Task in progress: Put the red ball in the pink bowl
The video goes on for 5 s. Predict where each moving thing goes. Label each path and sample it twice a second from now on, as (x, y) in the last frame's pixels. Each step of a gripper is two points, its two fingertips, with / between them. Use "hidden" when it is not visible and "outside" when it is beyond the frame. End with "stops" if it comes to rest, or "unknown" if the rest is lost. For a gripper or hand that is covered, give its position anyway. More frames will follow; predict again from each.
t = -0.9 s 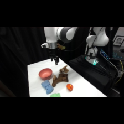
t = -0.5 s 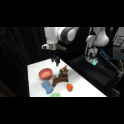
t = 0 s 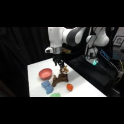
red spotted ball: (70, 87) (70, 87) (70, 87) (70, 87) (70, 87) (70, 88) (70, 88) (69, 88) (69, 84) (67, 79) (60, 72)
gripper: (56, 65)/(61, 70) (62, 71)/(68, 76) (66, 76)/(73, 81) (67, 79)/(74, 85) (68, 82)/(75, 88) (68, 84)/(75, 90) (69, 87)/(72, 89) (70, 87)/(70, 87) (69, 84)/(70, 84) (68, 78)/(69, 79) (60, 72)/(60, 72)

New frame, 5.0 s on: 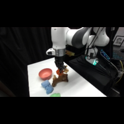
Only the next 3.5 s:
red spotted ball: (60, 72) (51, 64) (46, 62) (46, 66) (46, 69) (46, 72) (47, 74) (48, 75)
gripper: (60, 72)/(60, 72) (51, 64)/(52, 64) (46, 63)/(46, 63) (45, 66)/(45, 66) (46, 69)/(47, 70) (47, 72)/(47, 72) (45, 70)/(46, 73) (43, 67)/(44, 71)

